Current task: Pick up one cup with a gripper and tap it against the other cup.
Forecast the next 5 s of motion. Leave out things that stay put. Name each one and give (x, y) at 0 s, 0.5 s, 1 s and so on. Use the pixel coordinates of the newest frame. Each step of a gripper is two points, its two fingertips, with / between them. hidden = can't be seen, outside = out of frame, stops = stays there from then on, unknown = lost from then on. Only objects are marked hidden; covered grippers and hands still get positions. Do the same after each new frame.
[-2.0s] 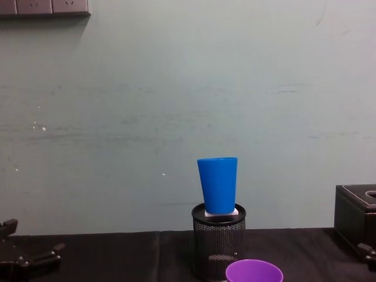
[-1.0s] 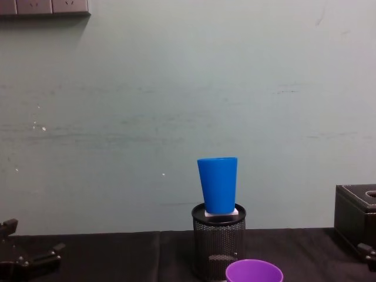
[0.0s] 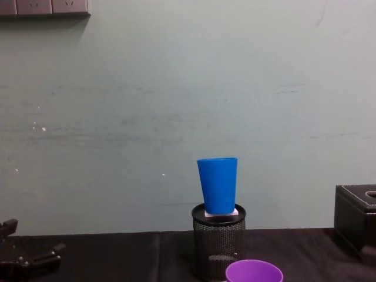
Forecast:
purple plastic cup: (254, 275) (254, 275) (254, 275) (254, 275) (254, 275) (256, 274) (254, 272) (250, 239) (246, 206) (243, 185) (244, 182)
robot's right gripper: outside/(363, 256) outside/(306, 280) outside/(277, 270) outside/(266, 267) outside/(262, 267) outside/(259, 269) outside/(256, 267) (227, 225)/(254, 207) (222, 179)/(249, 165) (219, 166)/(246, 155) (219, 167)/(246, 155)

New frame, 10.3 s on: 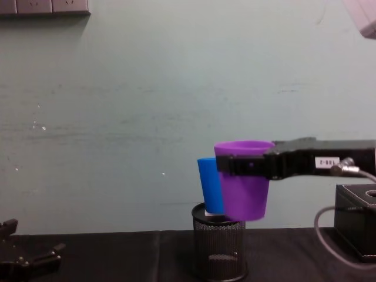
purple plastic cup: (244, 179) (235, 178) (222, 181) (219, 174) (220, 165) (223, 163) stops
blue plastic cup: (218, 184) (218, 184) (218, 184) (219, 182) (220, 178) stops
robot's right gripper: (219, 161)/(247, 150) (218, 161)/(244, 155) (197, 166)/(223, 161) (197, 156)/(224, 151) (201, 150)/(228, 146) (203, 147)/(230, 143) stops

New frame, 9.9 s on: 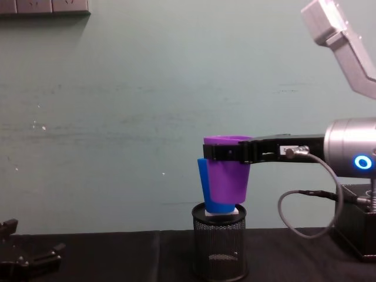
purple plastic cup: (228, 169) (238, 210) (248, 250) (253, 260) (256, 267) (257, 270) (256, 271) (254, 272) stops
robot's right gripper: (206, 152)/(234, 146) (216, 179)/(244, 169) (223, 240)/(252, 224) (229, 259)/(259, 241) (231, 274)/(261, 257) (232, 280)/(261, 263) (231, 281)/(260, 264) outside/(257, 266) outside/(257, 266) outside/(262, 263) (230, 220)/(272, 205)

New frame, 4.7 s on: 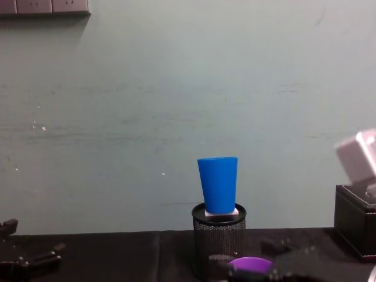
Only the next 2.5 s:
robot's right gripper: (221, 271)/(261, 247) (258, 207)/(305, 196) (316, 232)/(369, 222) stops

